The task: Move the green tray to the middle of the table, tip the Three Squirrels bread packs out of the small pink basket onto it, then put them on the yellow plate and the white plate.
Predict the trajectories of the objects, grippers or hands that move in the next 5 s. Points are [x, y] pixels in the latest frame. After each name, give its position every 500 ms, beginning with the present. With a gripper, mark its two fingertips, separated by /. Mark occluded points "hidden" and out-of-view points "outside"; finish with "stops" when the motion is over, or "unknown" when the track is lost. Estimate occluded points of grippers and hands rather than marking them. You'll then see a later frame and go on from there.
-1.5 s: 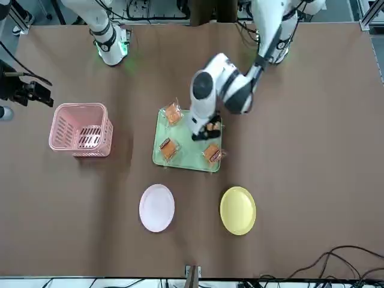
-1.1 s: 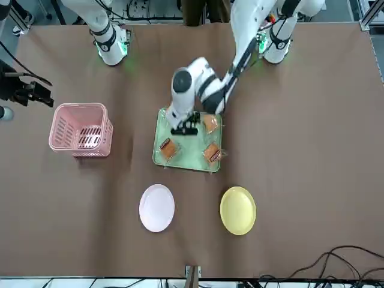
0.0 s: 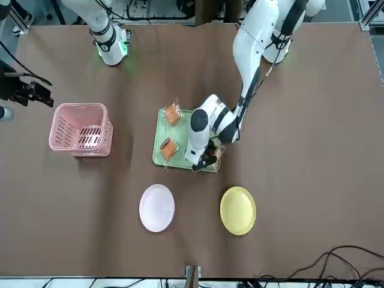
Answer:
left gripper: [53, 107]/[26, 106] [53, 107]/[26, 106] [53, 107]/[26, 106] [53, 107]/[26, 106] [53, 107]/[26, 106] [53, 107]/[26, 106] [53, 107]/[27, 106] [53, 107]/[27, 106] [53, 107]/[27, 106] [75, 113]/[51, 115] [114, 130]/[97, 134]
right gripper: [205, 157]/[215, 151] [196, 153]/[207, 147] [187, 149]/[199, 144] [183, 148]/[196, 143] [187, 151]/[200, 146] [190, 153]/[204, 149] [202, 154]/[217, 151] [228, 151]/[246, 152] [253, 148]/[274, 152] [275, 141]/[297, 147] [269, 141]/[289, 145]

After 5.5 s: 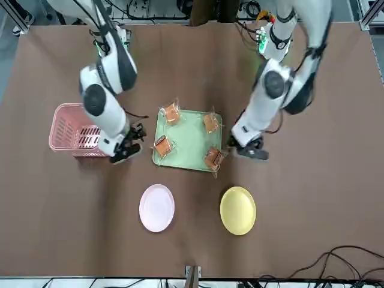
wrapped bread pack: [163, 146] [163, 146] [163, 146] [163, 146] [163, 146] [163, 147] [161, 154] [154, 184] [154, 198] [155, 210] [156, 218]
wrapped bread pack: [214, 158] [214, 158] [214, 158] [214, 158] [214, 158] [216, 159] [221, 163] [239, 176] [242, 187] [242, 198] [241, 206]
left gripper: [144, 139]/[133, 144] [165, 137]/[156, 148] [168, 140]/[159, 151] [168, 141]/[160, 151] [168, 143]/[161, 150] [167, 144]/[161, 151] [165, 151]/[159, 158] [159, 181]/[151, 187] [158, 195]/[150, 202] [160, 205]/[151, 212] [161, 212]/[150, 221]
right gripper: [230, 149]/[246, 154] [203, 155]/[219, 159] [204, 157]/[221, 161] [206, 158]/[220, 162] [209, 160]/[218, 163] [210, 160]/[220, 163] [216, 162]/[225, 165] [234, 176]/[244, 178] [237, 187]/[247, 188] [236, 197]/[247, 199] [234, 206]/[248, 208]

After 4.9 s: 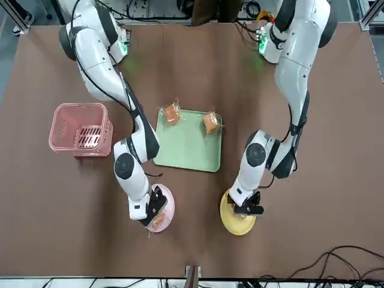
wrapped bread pack: [156, 218] [156, 214] [157, 211] stops
left gripper: [161, 213]/[151, 220] [158, 196]/[146, 207] [157, 169]/[144, 180] [171, 127]/[158, 136] [179, 112]/[166, 121] [181, 109]/[168, 118] [181, 110]/[168, 118] [180, 111]/[168, 119] stops
right gripper: [236, 206]/[247, 208] [228, 185]/[246, 186] [220, 151]/[237, 148] [207, 127]/[222, 122] [203, 123]/[218, 120] [202, 122]/[217, 121] [201, 121]/[216, 121] [199, 121]/[215, 121] [200, 123]/[216, 125] stops

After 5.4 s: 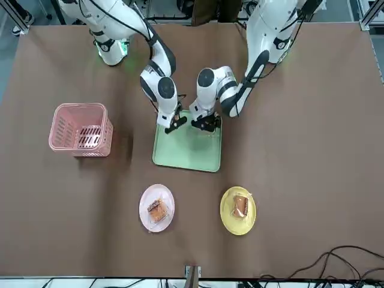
wrapped bread pack: [172, 113] [163, 132] [158, 163] [156, 193] [151, 206] [153, 210] [153, 212] [154, 213] [156, 210] [155, 204] [154, 200]
wrapped bread pack: [208, 125] [209, 130] [225, 154] [243, 186] [242, 204] [241, 209] [240, 211] stops
left gripper: [176, 112]/[170, 118] [168, 129]/[161, 135] [163, 160]/[156, 166] [161, 190]/[154, 196] [157, 202]/[150, 208] [158, 207]/[151, 214] [159, 210]/[151, 217] [160, 210]/[153, 217] [161, 208]/[154, 215] [160, 201]/[153, 208] [159, 197]/[151, 205]
right gripper: [202, 125]/[212, 127] [204, 130]/[214, 132] [219, 153]/[230, 155] [238, 184]/[248, 186] [236, 202]/[247, 205] [236, 208]/[247, 210] [235, 209]/[245, 212] [235, 210]/[246, 213] stops

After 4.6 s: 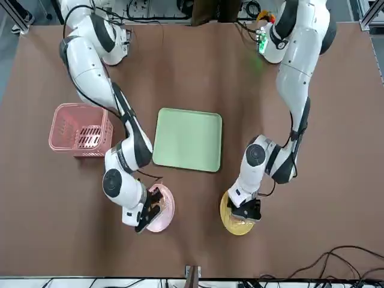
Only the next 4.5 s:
left gripper: [160, 200]/[152, 207] [159, 197]/[151, 205] [159, 195]/[150, 205] [161, 193]/[149, 207] [160, 193]/[147, 208] [156, 189]/[142, 205] [128, 172]/[112, 187] [87, 137]/[64, 147] [60, 110]/[33, 114] [56, 107]/[30, 109]
right gripper: [236, 212]/[247, 215] [236, 212]/[247, 215] [235, 212]/[249, 215] [234, 211]/[251, 215] [234, 209]/[252, 213] [240, 200]/[259, 205] [265, 178]/[289, 182] [290, 155]/[319, 159] [300, 138]/[329, 143] [298, 130]/[326, 134]

